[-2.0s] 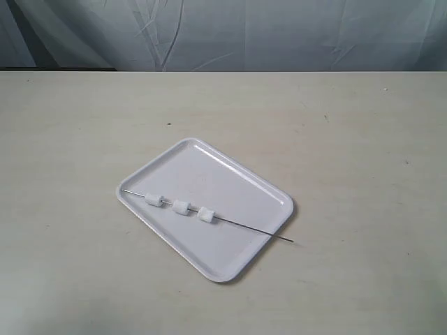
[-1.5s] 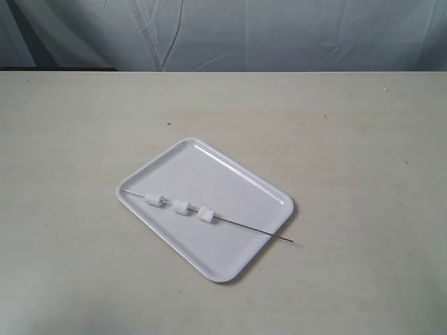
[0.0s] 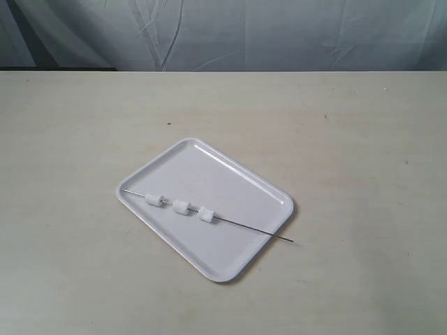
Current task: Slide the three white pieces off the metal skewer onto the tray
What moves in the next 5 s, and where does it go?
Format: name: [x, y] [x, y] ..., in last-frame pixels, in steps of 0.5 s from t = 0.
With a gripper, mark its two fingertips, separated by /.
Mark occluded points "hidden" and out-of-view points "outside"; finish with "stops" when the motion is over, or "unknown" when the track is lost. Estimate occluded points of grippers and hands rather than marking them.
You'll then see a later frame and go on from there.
metal skewer: [207, 216] [207, 216] [207, 216] [208, 216] [208, 217] [211, 213] [239, 195] [260, 219] [252, 220] [244, 220] [249, 240]
white marshmallow piece: [154, 200] [154, 200] [154, 200] [154, 200] [154, 200] [156, 197] [184, 164] [201, 177] [196, 168] [191, 158] [175, 148]
white marshmallow piece: [181, 207] [181, 207] [181, 207] [181, 207] [181, 209] [184, 205] [208, 177] [227, 194] [219, 187] [212, 180] [223, 209]
white marshmallow piece: [206, 214] [206, 214] [206, 214] [206, 215] [205, 216] [209, 213] [231, 190] [252, 212] [242, 208] [232, 204] [245, 235]
robot's left gripper: outside [108, 113]/[108, 113] [111, 168]/[111, 168] [114, 174]/[114, 174] [115, 175]/[115, 175] [116, 175]/[116, 175] [124, 168]/[139, 155] [170, 176]/[185, 153] [186, 175]/[199, 152] [190, 165]/[201, 141] [192, 155]/[196, 146]
robot's right gripper: outside [273, 60]/[273, 59] [224, 195]/[224, 195] [216, 221]/[219, 212] [237, 243]/[241, 230] [240, 235]/[240, 234] [263, 221]/[263, 221] [291, 253]/[291, 252] [268, 248]/[269, 248] [257, 247]/[258, 247] [252, 249]/[252, 248]

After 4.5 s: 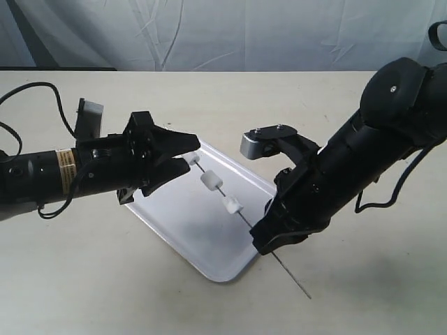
metal skewer: [244, 220] [249, 240] [254, 261] [258, 254] [268, 233] [257, 207] [238, 192] [226, 199] [227, 196] [233, 242] [236, 236]
white marshmallow piece: [191, 158] [175, 148] [159, 137] [155, 149] [184, 191] [196, 207] stops
white marshmallow piece: [212, 180] [223, 209] [234, 238] [242, 233] [252, 198] [244, 166] [227, 151] [214, 157] [215, 155] [183, 137] [171, 171]
white marshmallow piece: [232, 204] [245, 235] [258, 265] [265, 260] [267, 226] [254, 196] [235, 182] [223, 188] [224, 186] [232, 239] [235, 232]
robot's left gripper: [190, 165]/[201, 141] [192, 155]/[196, 146] [181, 152]/[184, 145] [156, 156]/[159, 150] [171, 179]/[184, 173] [213, 151]/[220, 143] [216, 156]/[223, 148] [216, 156]/[223, 149] [218, 149]/[221, 145] [183, 129]/[185, 124] [162, 164]/[166, 161]
robot's right gripper: [257, 247]/[258, 247] [252, 249]/[252, 248] [268, 287]/[268, 286] [293, 304]/[293, 304] [290, 289]/[291, 288] [265, 242]/[266, 242] [234, 236]/[235, 236] [230, 242]/[231, 242] [231, 243]/[231, 243] [251, 305]/[251, 304] [256, 305]/[256, 305]

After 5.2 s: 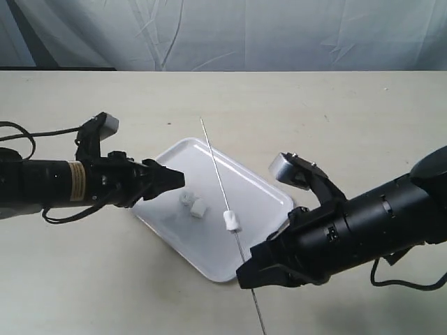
metal skewer: [233, 228] [228, 204] [223, 180] [223, 179] [226, 213] [234, 229] [246, 202] [241, 217] [237, 221] stops
white marshmallow piece: [231, 221] [227, 197] [223, 173] [222, 172] [200, 157] [178, 174] [178, 233] [181, 235] stops
robot's left gripper: [168, 183]/[185, 179] [203, 161]/[212, 151] [235, 168]/[245, 157] [238, 166]/[242, 162] [218, 152]/[221, 147] [162, 117]/[164, 111] [170, 176]/[188, 174] [140, 134]/[165, 135] [66, 72]/[96, 79] outside outside
robot's right gripper: [239, 277]/[239, 277] [231, 211]/[231, 211] [218, 217]/[218, 217] [219, 220]/[220, 220] [229, 259]/[230, 259] [256, 329]/[257, 329] [259, 237]/[260, 237] [248, 234]/[258, 231] [234, 211]/[253, 204] [283, 149]/[304, 134] [411, 212]/[434, 194]

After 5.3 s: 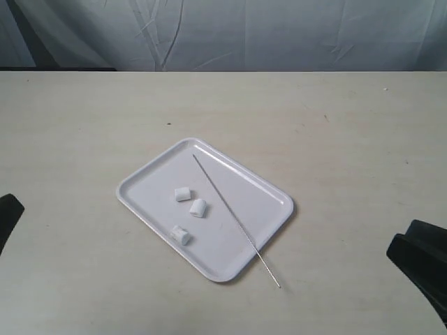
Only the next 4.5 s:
robot's left gripper: outside/[17, 195] outside/[18, 201] outside outside outside outside stops
robot's right gripper: [391, 240]/[408, 226] [395, 236]/[414, 221] outside outside outside outside stops

